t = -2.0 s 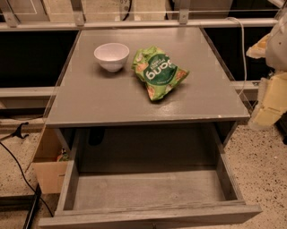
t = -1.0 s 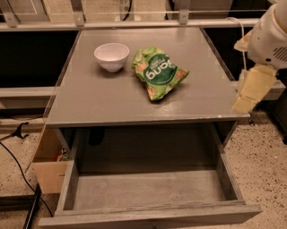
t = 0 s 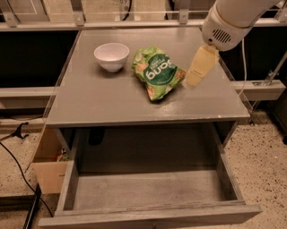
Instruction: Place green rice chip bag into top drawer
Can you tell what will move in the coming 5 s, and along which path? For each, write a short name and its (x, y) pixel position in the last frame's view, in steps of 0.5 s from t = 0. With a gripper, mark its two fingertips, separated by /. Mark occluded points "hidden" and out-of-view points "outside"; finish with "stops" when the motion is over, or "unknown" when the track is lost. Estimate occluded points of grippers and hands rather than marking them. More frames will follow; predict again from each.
robot gripper: (188, 86)/(204, 32) (184, 87)/(201, 33) (175, 88)/(195, 36) (166, 81)/(189, 35) (152, 77)/(183, 35) (143, 78)/(180, 41) (139, 81)/(177, 48) (141, 85)/(174, 56) (144, 85)/(171, 60) (147, 84)/(168, 64) (150, 83)/(166, 66)

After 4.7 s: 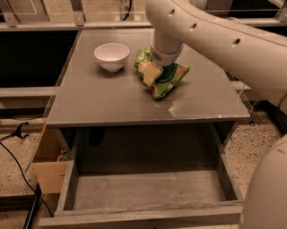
green rice chip bag: (161, 71) (162, 68) (164, 65) (168, 61) (178, 52) (185, 55) (192, 59) (199, 62) (208, 72) (217, 84) (213, 104)
robot gripper: (148, 84)/(167, 65) (151, 82)/(166, 66) (154, 79)/(165, 66) (159, 75)/(168, 64) (168, 68)/(177, 56) (177, 70)/(184, 58) (186, 73)/(191, 59) (195, 76)/(199, 62) (206, 87)/(209, 71) (216, 101)/(219, 84) (215, 123)/(217, 103)

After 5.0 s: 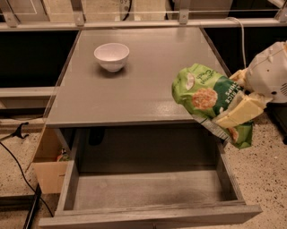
green rice chip bag: (213, 104) (213, 112) (209, 127) (202, 146) (195, 164) (195, 169) (190, 169) (181, 166) (170, 164) (165, 165) (159, 167)
robot gripper: (215, 123)/(217, 103) (216, 131)/(217, 111) (213, 147)/(213, 126) (209, 168)/(207, 144) (205, 188)/(201, 162) (205, 191)/(199, 165) (200, 189)/(193, 165) (191, 186)/(185, 163) (179, 182)/(174, 161) (173, 183)/(169, 163) (167, 184)/(164, 164)

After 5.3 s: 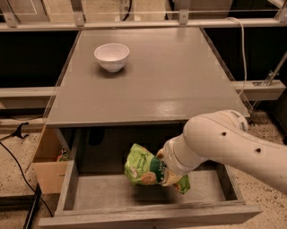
green rice chip bag: (156, 168) (154, 167) (156, 166) (160, 166) (161, 165) (161, 164) (161, 162) stops
robot gripper: (163, 184)/(160, 165) (160, 182)/(158, 164) (162, 180)/(159, 163) (165, 180)/(162, 163) (166, 180)/(163, 161) (167, 181)/(163, 159) (167, 182)/(163, 156) (172, 187)/(162, 147) (176, 192)/(162, 138) (181, 189)/(170, 132) (186, 179)/(179, 137)

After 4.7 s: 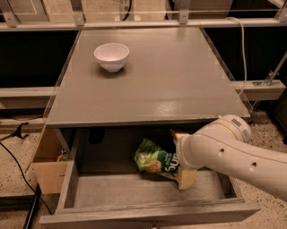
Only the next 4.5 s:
robot gripper: (182, 189)/(172, 131) (187, 174)/(183, 140) (196, 160)/(195, 151) (210, 147)/(208, 138) (218, 138)/(217, 129) (228, 129)/(227, 121) (255, 105)/(254, 98) (278, 77)/(277, 71) (284, 62)/(283, 56) (285, 55)/(285, 49)

